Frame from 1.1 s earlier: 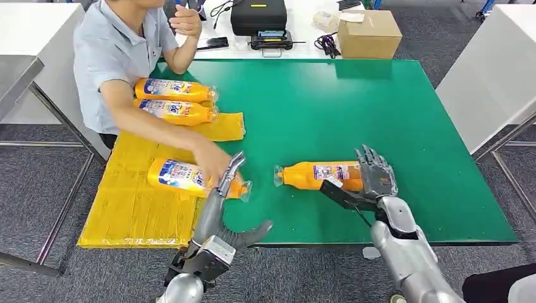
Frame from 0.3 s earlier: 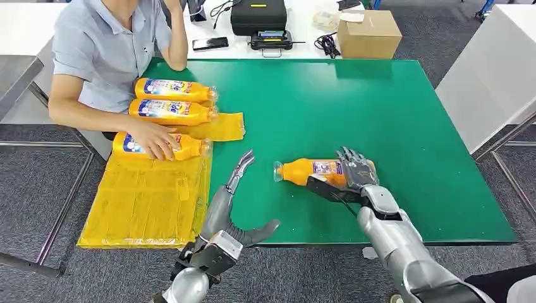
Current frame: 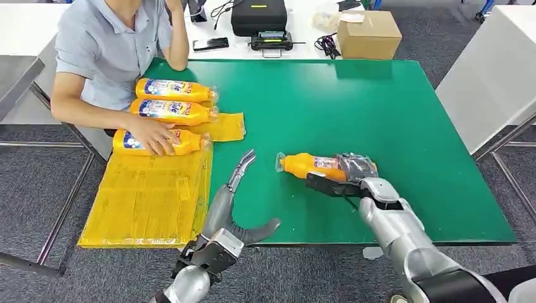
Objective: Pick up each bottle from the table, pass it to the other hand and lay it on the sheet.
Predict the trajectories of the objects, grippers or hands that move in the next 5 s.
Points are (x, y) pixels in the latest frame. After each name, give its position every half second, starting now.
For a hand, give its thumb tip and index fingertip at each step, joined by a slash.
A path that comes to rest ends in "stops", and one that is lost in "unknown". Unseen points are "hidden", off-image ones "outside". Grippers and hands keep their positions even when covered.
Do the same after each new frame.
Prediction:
orange drink bottle: (325, 168) (327, 166) (301, 161) (265, 161) (239, 175) (228, 179) (225, 178) (220, 179) (208, 181) (190, 187) (173, 192)
left robot hand: (280, 221)/(254, 151) (276, 214)/(244, 148) (265, 209)/(235, 162) (253, 201)/(224, 175) (245, 190)/(207, 163) (248, 184)/(213, 153) (248, 181)/(218, 152) (243, 181)/(212, 158) (229, 182)/(200, 160) (214, 191)/(193, 167) (198, 200)/(187, 173)
right robot hand: (332, 178)/(338, 156) (334, 176)/(341, 155) (313, 177)/(317, 151) (284, 182)/(283, 150) (264, 196)/(259, 164) (253, 199)/(248, 169) (249, 198)/(244, 167) (249, 209)/(249, 171) (262, 238)/(270, 181) (267, 236)/(277, 179) (272, 233)/(283, 178)
human hand on the left: (176, 126)/(180, 143) (147, 96)/(150, 105) (119, 117)/(118, 126) (109, 143)/(108, 157) (110, 142)/(109, 155) (99, 138)/(96, 149) (64, 144)/(62, 158) outside outside outside outside
human hand on the right: outside (157, 6)/(155, 1) (158, 5)/(155, 1) (146, 9)/(144, 6) (112, 33)/(107, 39) (130, 99)/(126, 110) (133, 100)/(128, 111) (126, 107)/(121, 118) stops

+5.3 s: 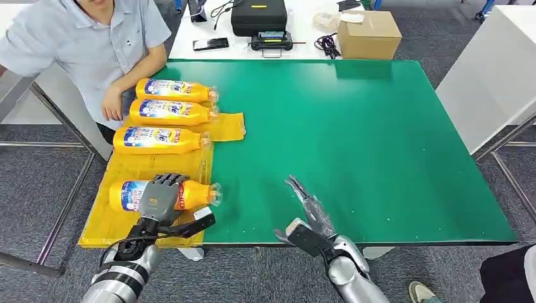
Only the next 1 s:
orange drink bottle: (162, 196) (169, 190) (173, 186)
left robot hand: (189, 205)/(183, 177) (191, 202)/(194, 168) (193, 201)/(201, 162)

